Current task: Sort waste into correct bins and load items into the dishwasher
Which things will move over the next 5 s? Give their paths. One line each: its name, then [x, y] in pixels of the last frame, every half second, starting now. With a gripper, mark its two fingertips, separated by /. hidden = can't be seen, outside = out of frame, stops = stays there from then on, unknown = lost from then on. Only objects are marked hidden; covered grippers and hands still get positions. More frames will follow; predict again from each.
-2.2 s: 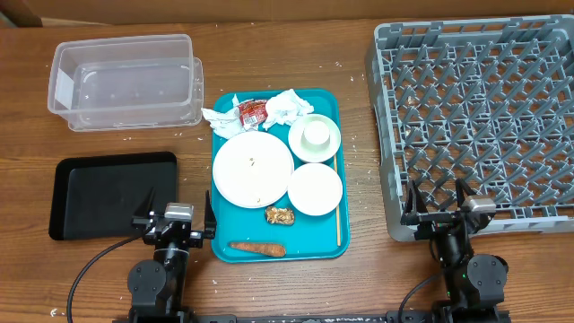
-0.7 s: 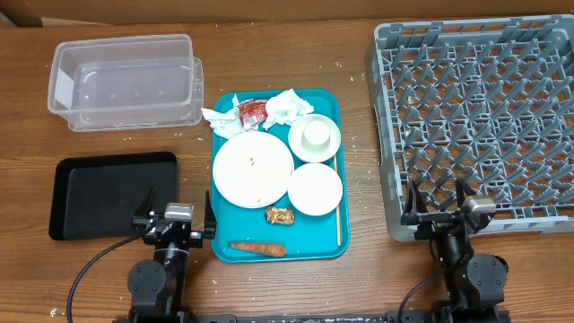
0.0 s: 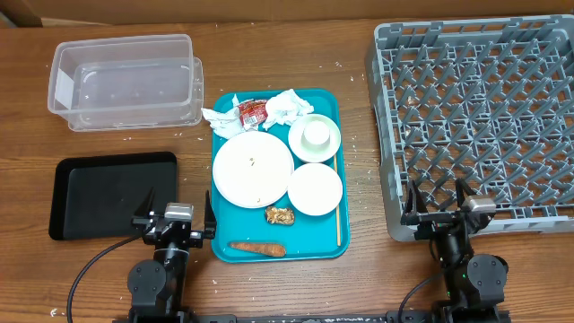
robot's left gripper: [156, 187]/[206, 192] [156, 187]/[206, 192] [156, 187]/[206, 192] [156, 187]/[206, 192] [182, 176]/[231, 195] [184, 171]/[235, 195] [210, 104]/[253, 139] [237, 104]/[266, 123] [222, 85]/[263, 101] [214, 97]/[259, 113] [228, 91]/[268, 106]

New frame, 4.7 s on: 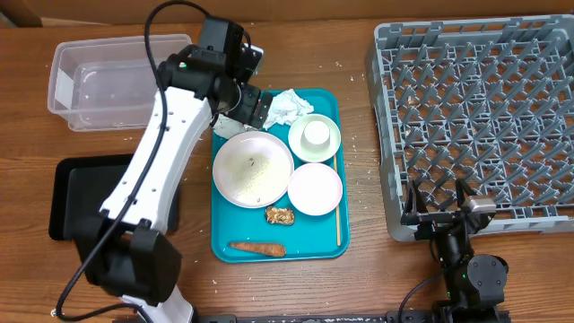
red wrapper: hidden [253, 112] [253, 112] [253, 112] [253, 112] [252, 113] [257, 97] [258, 103] [250, 104] [244, 102] hidden
crumpled white napkin: [287, 108] [287, 108] [287, 108] [287, 108] [286, 107] [282, 106] [280, 98] [281, 106] [271, 109] [264, 110] [265, 113]
robot's left gripper: [220, 95]/[263, 111] [232, 93]/[271, 107] [236, 103]/[263, 115] [238, 102]/[255, 110] [241, 107]/[249, 111] [236, 121]/[237, 121] [234, 106]/[234, 106] [233, 112]/[233, 112] [213, 114]/[213, 114] [205, 120]/[205, 120] [209, 116]/[209, 116]

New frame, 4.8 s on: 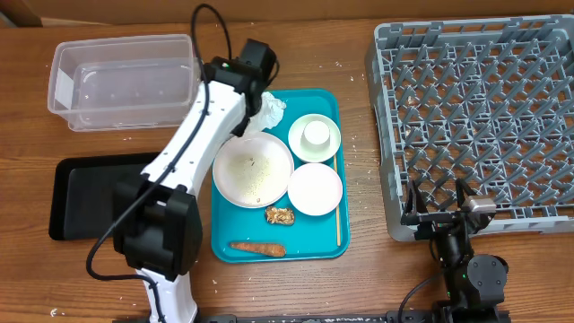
crumpled white napkin: [264, 111] [266, 115] [267, 116] [262, 111] [262, 111] [262, 111] [262, 111] [262, 111] [262, 111] [264, 112] [226, 81]
robot's left gripper: [208, 119]/[208, 119] [209, 116]/[209, 116] [218, 141]/[218, 142] [222, 114]/[222, 114] [144, 44]/[144, 44] [102, 67]/[125, 58] [158, 72]/[190, 66] [224, 77]/[256, 82] [234, 107]/[262, 110] [250, 108]/[251, 108] [236, 67]/[236, 67]

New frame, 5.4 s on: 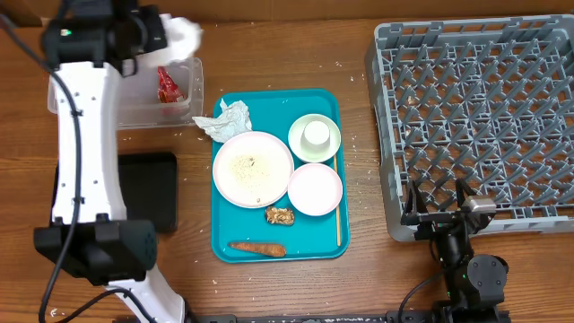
crumpled white napkin: [172, 40] [130, 85] stops
crumpled white napkin: [224, 122] [224, 122] [224, 122] [224, 122] [226, 124] [229, 108] [232, 88] hidden [131, 104] stops
robot's left gripper: [146, 33]/[146, 33] [114, 65]/[138, 54] [195, 74]/[216, 69] [228, 104]/[252, 107] [232, 111]/[254, 113] [244, 122]/[245, 122] [242, 82]/[242, 82] [176, 26]/[176, 26] [88, 56]/[133, 38] [169, 74]/[211, 63] [252, 77]/[295, 84]

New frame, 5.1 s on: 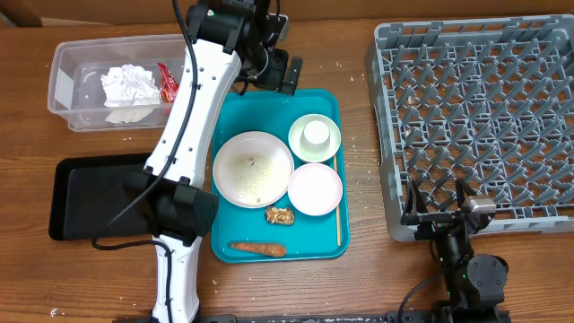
robot's left gripper: [248, 77]/[292, 84] [155, 79]/[200, 69] [119, 87]/[160, 66] [118, 74]/[159, 52] stops
robot's right gripper: [412, 182]/[457, 179] [412, 182]/[457, 179] [412, 182]/[457, 179] [415, 178]/[461, 171] [445, 199]/[494, 173] [394, 111]/[437, 82] [295, 113]/[332, 97] [292, 133]/[328, 121] [298, 133]/[336, 127] [292, 141]/[329, 135] [298, 142]/[332, 138]

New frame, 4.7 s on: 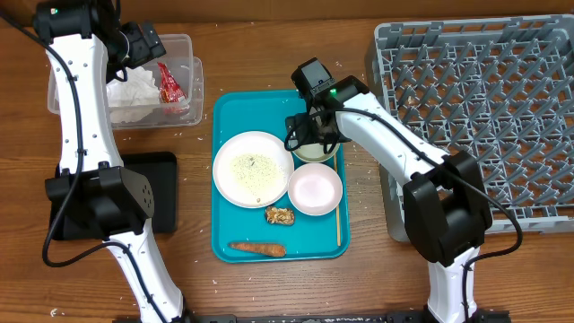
small white cup: [316, 135] [316, 135] [316, 135] [316, 135] hidden hidden hidden hidden [567, 101] [572, 113] hidden
robot's right gripper: [296, 141]/[331, 135] [299, 141]/[330, 138] [302, 128]/[329, 126] [310, 119]/[345, 118] [294, 141]/[328, 137] [300, 144]/[325, 142] [315, 113]/[342, 112] [471, 64]/[499, 76] outside outside [562, 86]/outside

